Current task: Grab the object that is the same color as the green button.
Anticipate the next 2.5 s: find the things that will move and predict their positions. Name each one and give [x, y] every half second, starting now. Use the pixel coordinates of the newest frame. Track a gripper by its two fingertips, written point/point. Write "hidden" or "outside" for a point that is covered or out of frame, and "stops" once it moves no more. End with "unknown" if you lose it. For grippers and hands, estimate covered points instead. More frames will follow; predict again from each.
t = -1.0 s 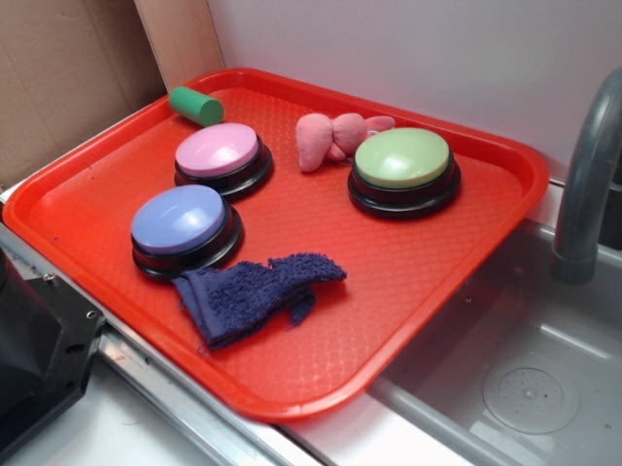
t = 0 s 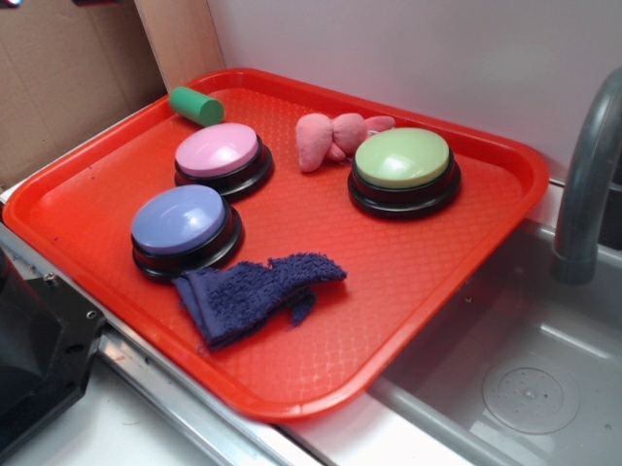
green cylinder block: [196, 106] [196, 106] [196, 106] [186, 109] [175, 111] [137, 49]
robot's right gripper: [22, 6]/[103, 2] [103, 72]/[175, 62] [160, 96]/[222, 87] [162, 122]/[220, 112] [183, 131]/[226, 122] [136, 57]/[180, 67]

